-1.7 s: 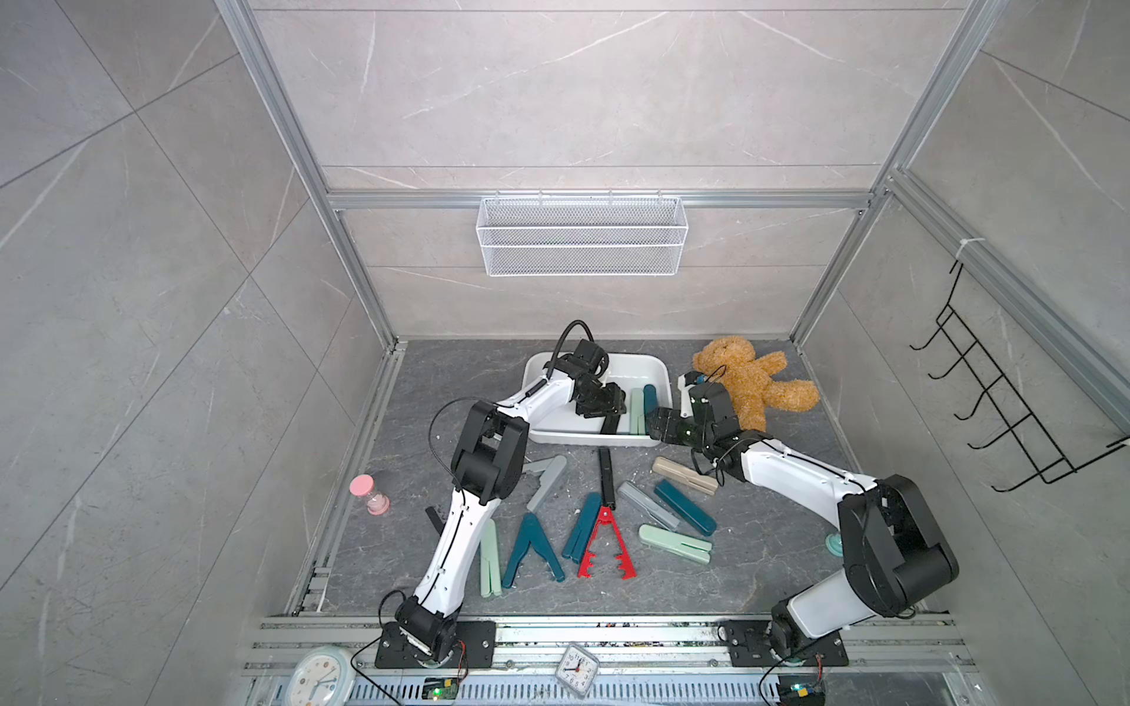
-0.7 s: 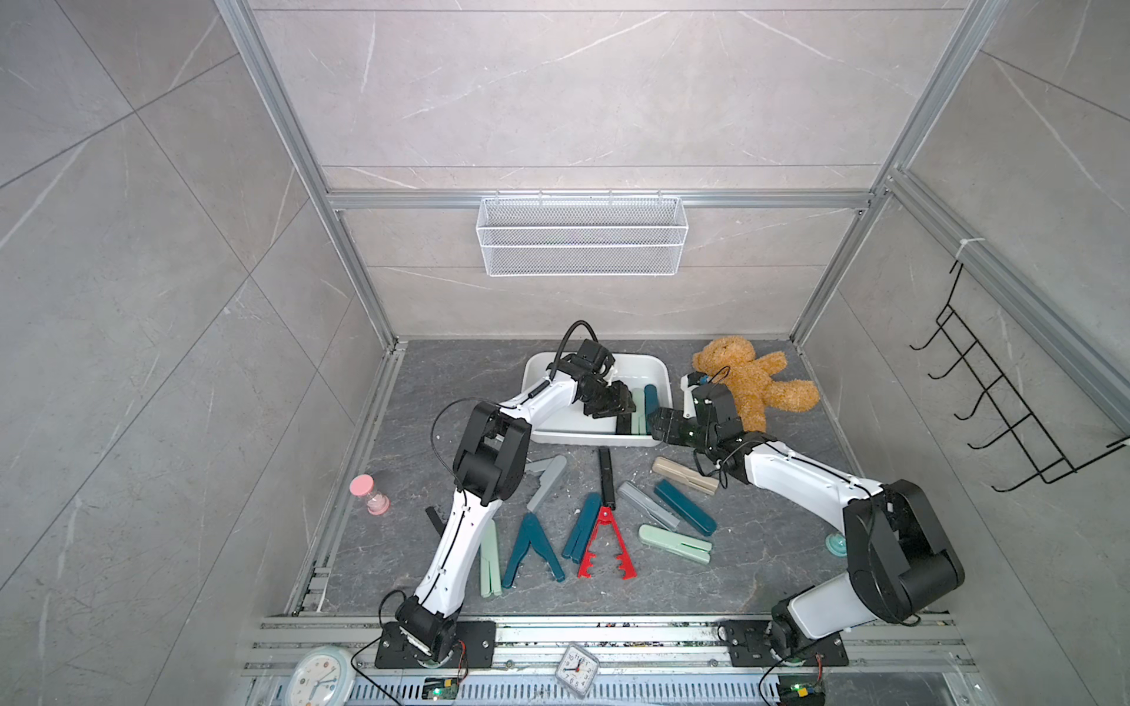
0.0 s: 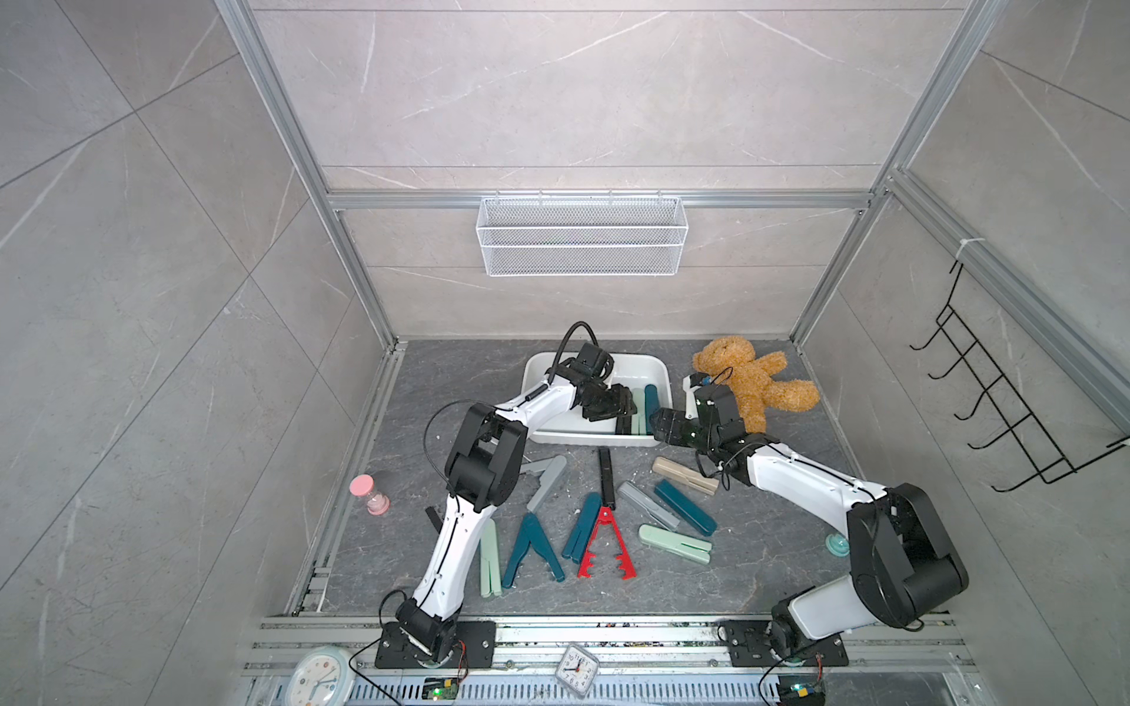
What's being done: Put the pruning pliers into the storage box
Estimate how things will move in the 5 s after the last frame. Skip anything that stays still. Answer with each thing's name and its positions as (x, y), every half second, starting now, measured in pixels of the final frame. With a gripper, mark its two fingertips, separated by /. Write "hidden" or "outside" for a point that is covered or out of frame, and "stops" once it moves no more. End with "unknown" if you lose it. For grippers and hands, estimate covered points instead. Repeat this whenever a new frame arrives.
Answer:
robot's left gripper: (617, 416)/(637, 412) (610, 401)/(640, 398) (579, 401)/(619, 401) (556, 413)/(598, 412) (535, 435)/(578, 431) (523, 478)/(567, 470) (511, 519)/(552, 508) (515, 529)/(552, 519) (515, 540)/(548, 530) (521, 540)/(547, 533) (530, 538)/(544, 534)

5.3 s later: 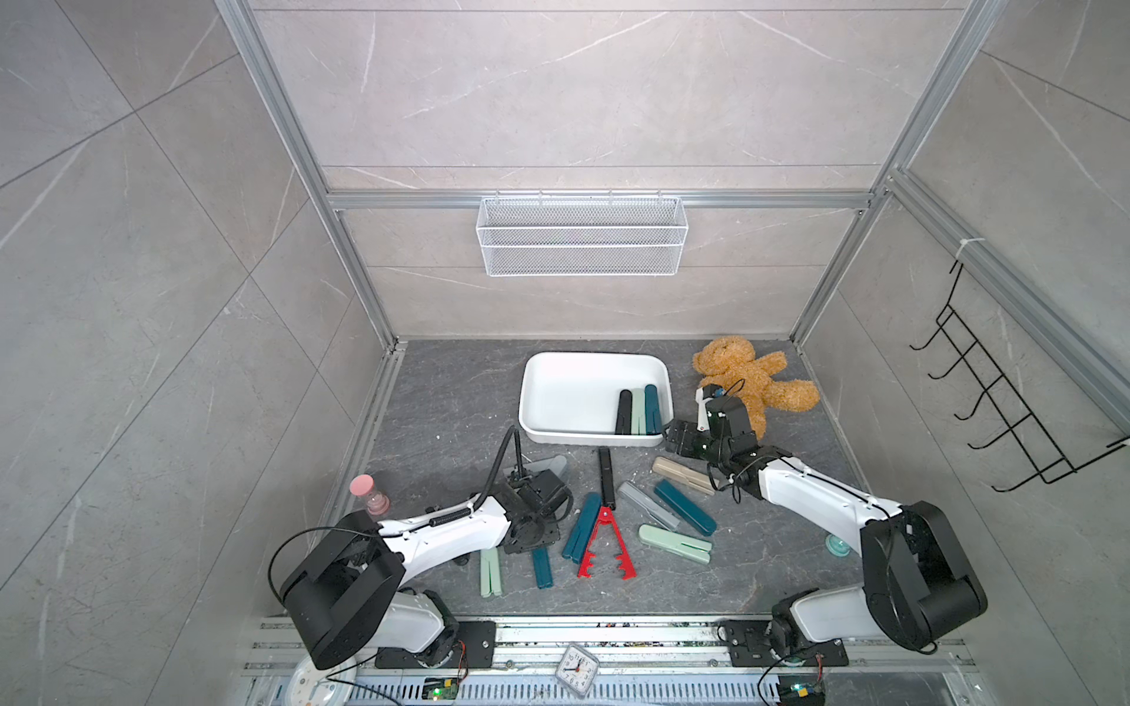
teal pruning pliers: (539, 554) (549, 510) (569, 445) (588, 402) (596, 406) (600, 410) (602, 411) stops
robot's left gripper: (530, 537)/(544, 533) (540, 490)/(555, 487) (562, 421)/(576, 420) (587, 384)/(599, 383) (597, 391)/(609, 391) (600, 401)/(611, 400) (600, 403)/(618, 402) (596, 404)/(615, 399) (598, 401)/(623, 392) (607, 403)/(631, 394) (607, 412)/(632, 402)

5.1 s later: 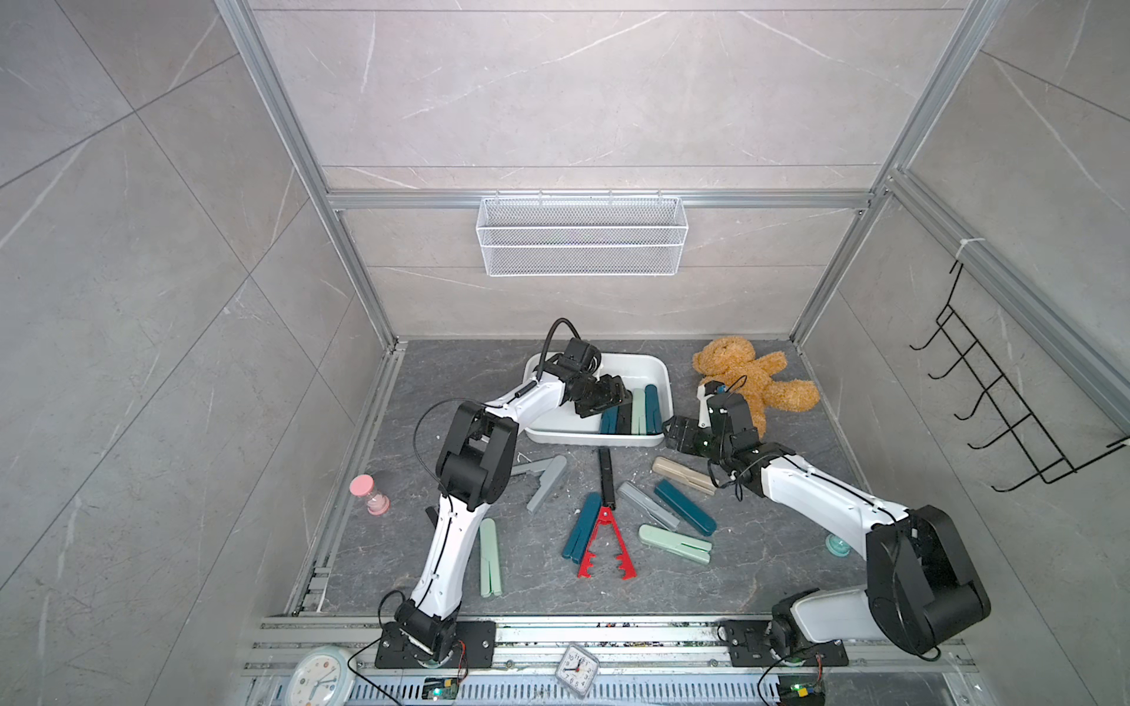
black pruning pliers: (606, 477) (606, 477) (606, 477) (606, 477) (606, 477) (606, 477) (605, 477) (604, 478) (601, 475) (594, 462) (593, 440)
robot's left gripper: (607, 410)/(632, 400) (602, 398)/(634, 391) (581, 400)/(619, 394) (571, 401)/(609, 395) (555, 403)/(595, 397) (533, 406)/(574, 398) (512, 417)/(553, 407) (504, 422)/(545, 412) (497, 425)/(537, 413) (488, 427)/(526, 412) (511, 418)/(542, 404)
robot's right gripper: (663, 426)/(695, 433) (661, 429)/(690, 435) (646, 440)/(672, 443) (633, 461)/(659, 458) (614, 476)/(639, 469) (593, 477)/(617, 470) (593, 479)/(614, 474) (596, 478)/(608, 475) (594, 475)/(605, 473) (585, 466)/(596, 464) (585, 439)/(596, 438)

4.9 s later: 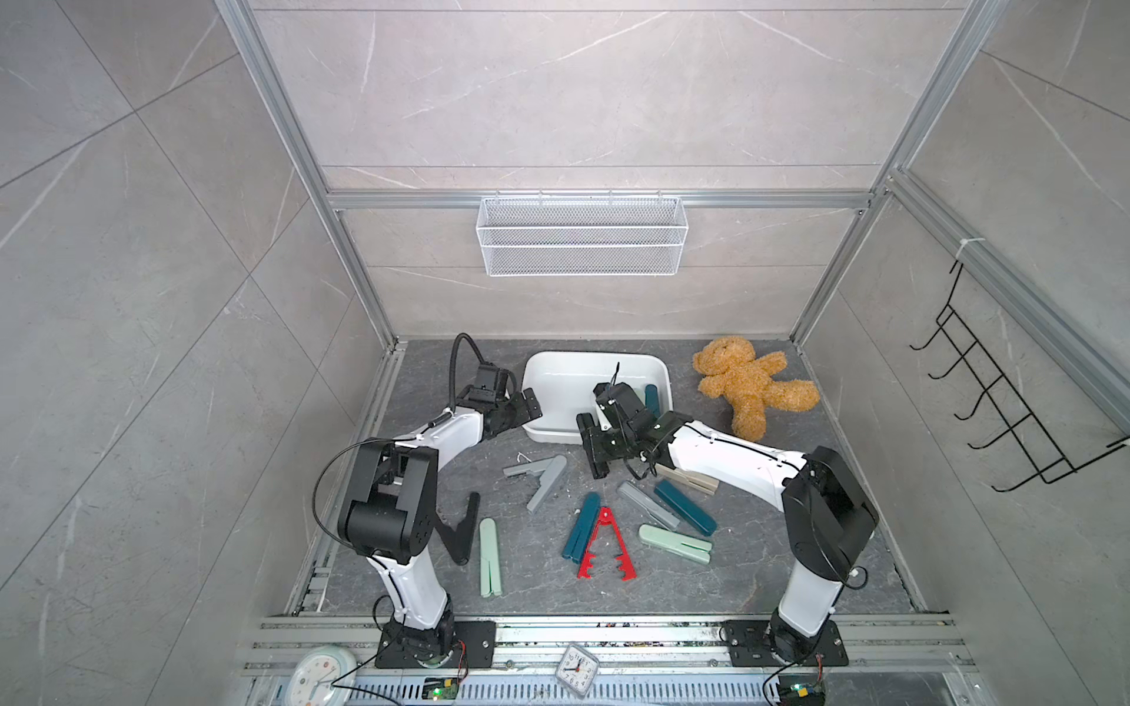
teal pruning pliers: (606, 411) hidden (627, 411) stops
black pruning pliers: (591, 447) (599, 417) (604, 405) (607, 407) (612, 412) stops
robot's left gripper: (505, 421)/(539, 406) (528, 414)/(552, 402) (547, 432)/(572, 421) (538, 424)/(568, 412) (533, 427)/(564, 416) (533, 429)/(564, 418) (533, 429)/(564, 418) (529, 429)/(562, 418) (529, 429)/(562, 418) (527, 429)/(560, 418) (534, 430)/(570, 423)
robot's right gripper: (585, 445)/(596, 444) (592, 413)/(603, 413) (595, 395)/(606, 396) (601, 402)/(612, 401) (606, 409)/(618, 407) (604, 409)/(622, 407) (592, 395)/(614, 393) (577, 401)/(599, 400) (586, 406)/(610, 405) (588, 407)/(612, 406) (597, 401)/(627, 399)

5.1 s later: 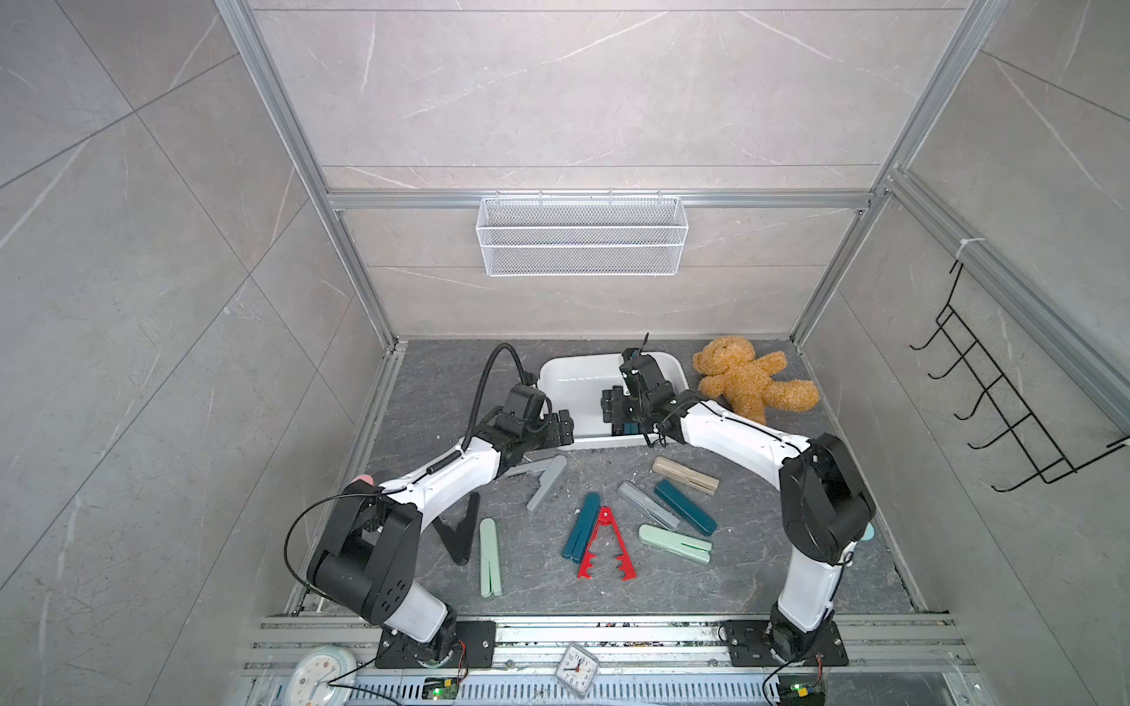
robot's left gripper: (536, 430)/(572, 425) (566, 435)/(604, 444) (582, 441)/(617, 457) (605, 449)/(635, 471) (631, 464)/(648, 492) (643, 485)/(650, 512) (643, 493)/(649, 515) (641, 499)/(646, 517) (637, 506)/(640, 518) (632, 506)/(636, 516) (631, 492)/(635, 502)
robot's right gripper: (602, 402)/(632, 400) (628, 417)/(662, 414) (646, 435)/(681, 433) (665, 445)/(701, 449) (672, 443)/(708, 449) (685, 443)/(722, 451) stops

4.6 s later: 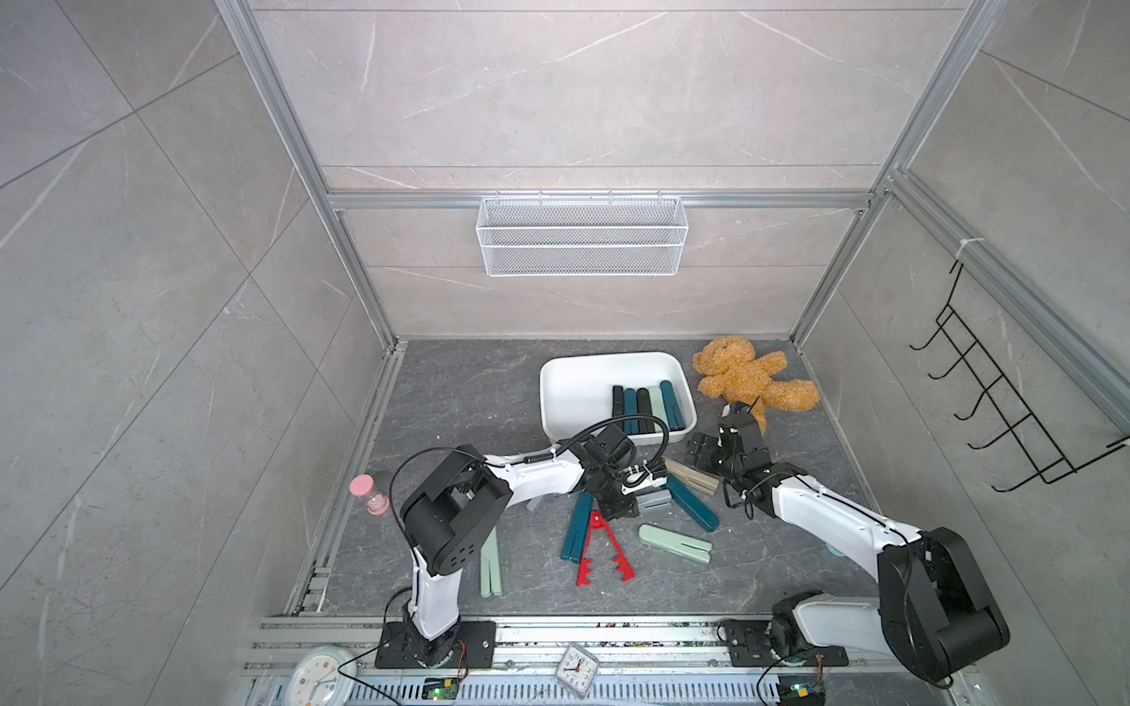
grey pruning pliers: (641, 503) (640, 489) (627, 464) (609, 441) (595, 422) (589, 400) (590, 396) (590, 404) stops
robot's left gripper: (632, 505)/(636, 515) (630, 490)/(635, 501) (617, 466)/(624, 475) (603, 450)/(611, 458) (590, 433)/(599, 438) (586, 414)/(595, 416) (594, 403)/(603, 402) (589, 412)/(598, 409) stops
robot's right gripper: (688, 442)/(723, 454) (685, 442)/(720, 453) (681, 442)/(715, 452) (667, 442)/(698, 451) (655, 439)/(683, 447) stops

